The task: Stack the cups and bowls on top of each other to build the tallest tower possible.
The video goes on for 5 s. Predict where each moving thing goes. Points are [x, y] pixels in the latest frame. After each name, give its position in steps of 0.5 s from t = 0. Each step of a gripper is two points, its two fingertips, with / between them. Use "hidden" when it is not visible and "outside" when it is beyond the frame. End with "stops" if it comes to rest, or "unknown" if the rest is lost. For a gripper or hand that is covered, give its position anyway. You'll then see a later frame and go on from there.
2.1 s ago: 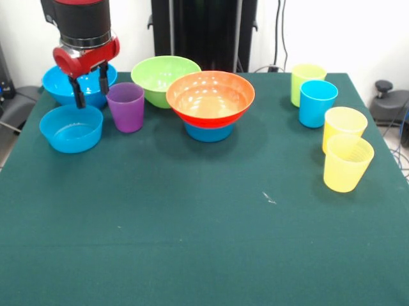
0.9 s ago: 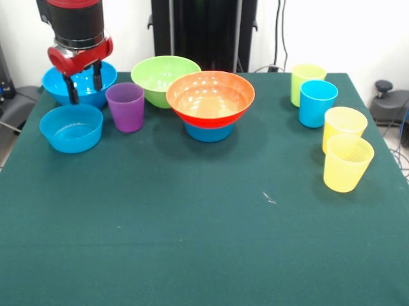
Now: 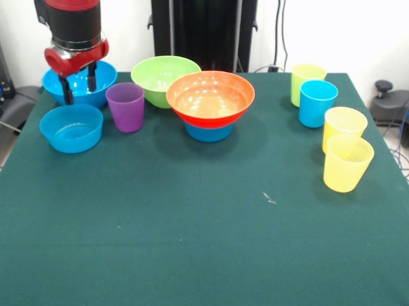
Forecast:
gripper: [93, 92]/[76, 101] [81, 91]/[65, 100] [81, 84]/[65, 93] [93, 70]/[79, 80] [107, 66]/[95, 76] [111, 72]/[98, 81] [112, 76]/[99, 85] [117, 80]/[105, 89] [123, 84]/[111, 93] stops

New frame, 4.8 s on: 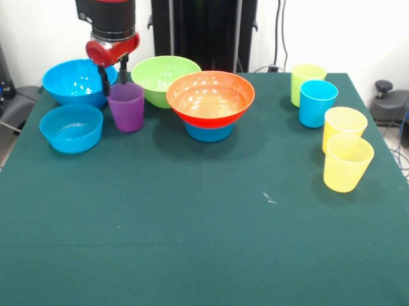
gripper: [124, 84]/[112, 93] [124, 83]/[112, 92] [126, 83]/[114, 92] [127, 83]/[115, 92] [130, 84]/[118, 93] [132, 85]/[121, 94] [137, 88]/[126, 97] [142, 90]/[130, 100] [135, 93]/[122, 102] [131, 97]/[117, 106] [133, 97]/[120, 106]

